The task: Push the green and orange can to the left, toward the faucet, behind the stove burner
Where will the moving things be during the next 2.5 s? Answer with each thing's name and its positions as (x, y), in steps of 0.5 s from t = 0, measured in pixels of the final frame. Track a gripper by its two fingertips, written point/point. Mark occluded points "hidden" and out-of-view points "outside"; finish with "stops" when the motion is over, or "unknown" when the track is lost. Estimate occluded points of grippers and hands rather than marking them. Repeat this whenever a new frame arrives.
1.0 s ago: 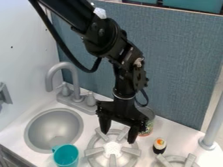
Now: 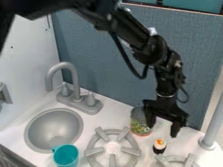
green and orange can: (142, 121) (142, 121) (142, 121) (134, 118) (125, 115) (117, 112)
black robot gripper: (151, 127)/(173, 137) (162, 131)/(183, 140) (158, 131)/(178, 139) (148, 126)/(168, 134) (138, 120)/(157, 129) (128, 115)/(146, 124)

